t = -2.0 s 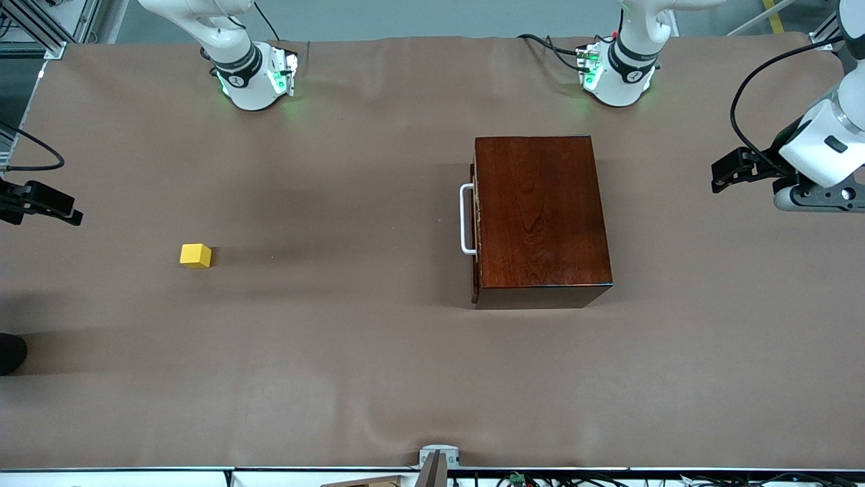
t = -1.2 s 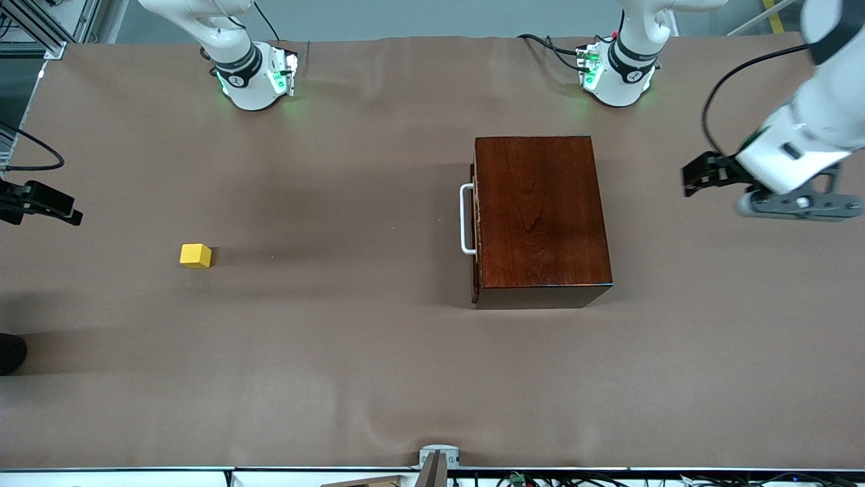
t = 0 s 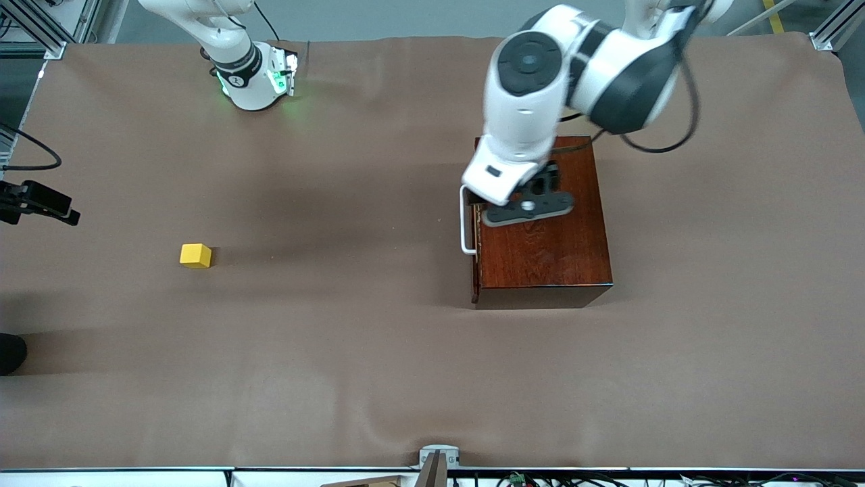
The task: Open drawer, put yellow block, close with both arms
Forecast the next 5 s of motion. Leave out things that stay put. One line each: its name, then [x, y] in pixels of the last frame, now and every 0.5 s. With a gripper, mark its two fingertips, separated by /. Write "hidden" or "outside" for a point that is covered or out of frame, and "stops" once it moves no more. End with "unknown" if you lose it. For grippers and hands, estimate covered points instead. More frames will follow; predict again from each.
wooden drawer with white handle: [528, 221] [528, 221] [528, 221] [528, 221] [528, 221] [523, 221] [511, 221] [496, 221] [476, 221] [472, 221] [468, 221]
robot's left gripper: [485, 207]/[533, 198] [428, 217]/[471, 208] [415, 220]/[455, 212] [424, 223]/[462, 217] [430, 223]/[466, 217] [422, 224]/[459, 219] [400, 223]/[437, 219] [392, 223]/[429, 219] [371, 220]/[409, 219] [370, 219]/[407, 219] [352, 217]/[391, 219]
robot's right gripper: [20, 219]/[75, 220] [19, 219]/[75, 220] [20, 219]/[75, 220] [21, 219]/[76, 220] [21, 219]/[76, 220] [21, 219]/[76, 220] [21, 219]/[76, 220] [22, 219]/[76, 220] [22, 219]/[77, 220] [25, 219]/[80, 219] [37, 213]/[90, 210]

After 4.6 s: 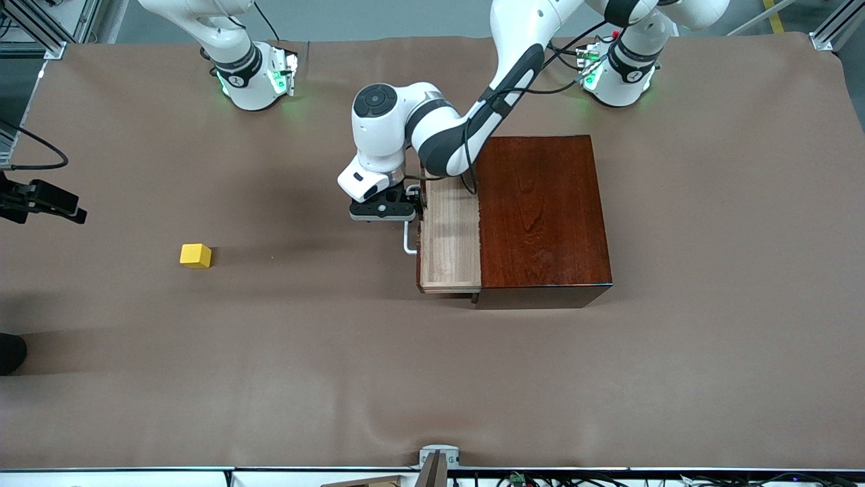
yellow block: [196, 256] [196, 256] [196, 256] [196, 256] [196, 256] [193, 255] [142, 235] [159, 219] [325, 211] [407, 220] [436, 241]
robot's left gripper: [369, 219]/[407, 219] [351, 217]/[390, 219] [367, 229]/[411, 228] [456, 267]/[504, 257] [572, 279]/[620, 264] [649, 258]/[699, 244] [713, 207]/[771, 201] [710, 170]/[767, 173] [719, 169]/[776, 172] stops
robot's right gripper: [27, 218]/[82, 218] [38, 209]/[90, 206] [50, 188]/[97, 185] [113, 220]/[154, 217] [159, 249]/[194, 246] [181, 255]/[208, 253] [161, 254]/[183, 252] [113, 215]/[140, 216] [314, 205]/[340, 210] [423, 213]/[447, 217] [427, 238]/[450, 242]

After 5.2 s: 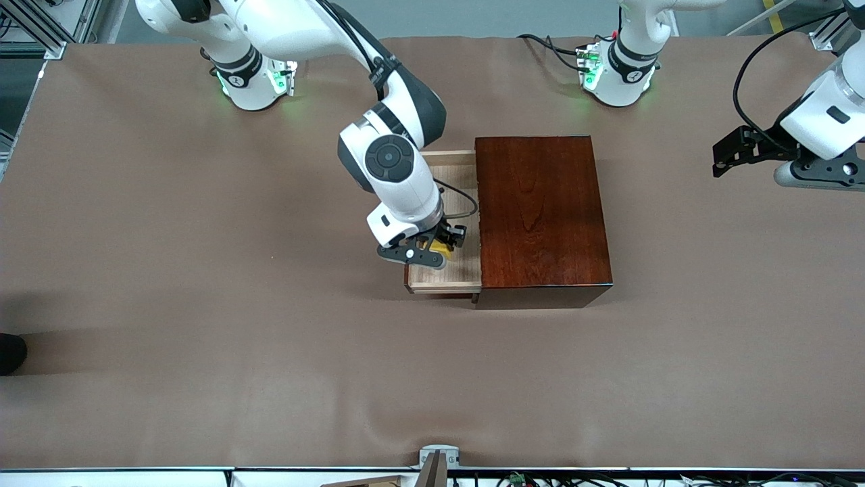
robot's left gripper: [717, 173]/[774, 177] [716, 173]/[774, 177] [716, 174]/[774, 178] [716, 174]/[774, 178] [716, 174]/[774, 178] [716, 174]/[774, 178] [632, 186]/[684, 184] [507, 184]/[553, 173] [437, 199]/[478, 183] [397, 208]/[432, 187] [382, 213]/[407, 184]
robot's right gripper: [428, 242]/[451, 246] [427, 242]/[456, 247] [411, 224]/[453, 231] [283, 206]/[331, 214] [136, 192]/[184, 196] [52, 183]/[103, 185] [52, 176]/[105, 178] [50, 176]/[103, 179] [49, 176]/[101, 179] [38, 175]/[91, 179] [34, 175]/[87, 179]

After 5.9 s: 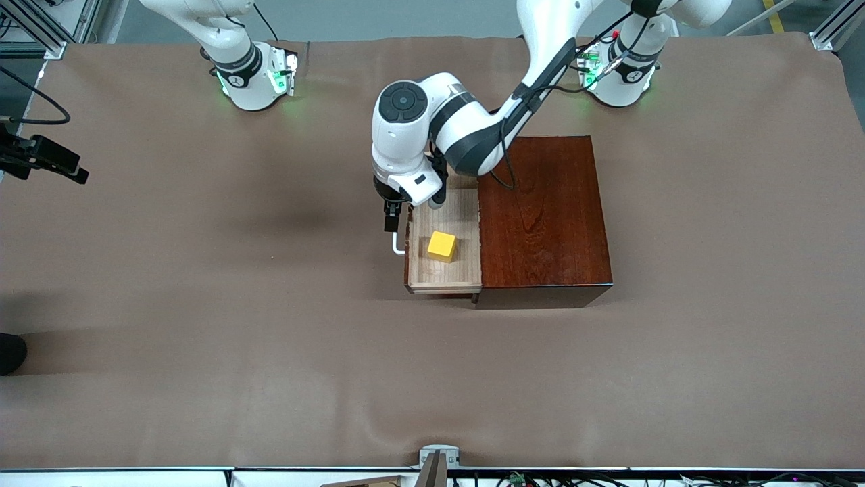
yellow block: [442, 246] [442, 246] [442, 245] [464, 246] hidden hidden hidden hidden hidden hidden hidden
wooden drawer with white handle: [462, 221] [462, 221] [464, 221] [485, 221] [511, 221] [528, 221] stops
robot's left gripper: [390, 227]/[392, 191] [393, 227]/[394, 193] [400, 226]/[404, 192] [423, 234]/[425, 198] [449, 238]/[448, 201] [474, 248]/[470, 211] [475, 249]/[470, 211] [525, 271]/[514, 228] [635, 308]/[619, 260] [722, 291]/[715, 241] [759, 238]/[774, 196]

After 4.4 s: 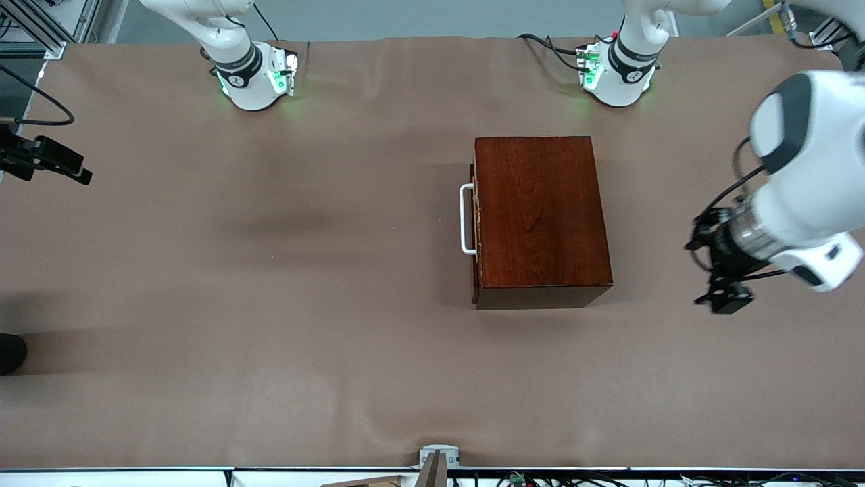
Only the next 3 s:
robot's left gripper: [700, 302]/[690, 251] [757, 252]/[765, 207] [764, 209]/[795, 176] [733, 183]/[783, 171] [739, 163]/[797, 167] stops

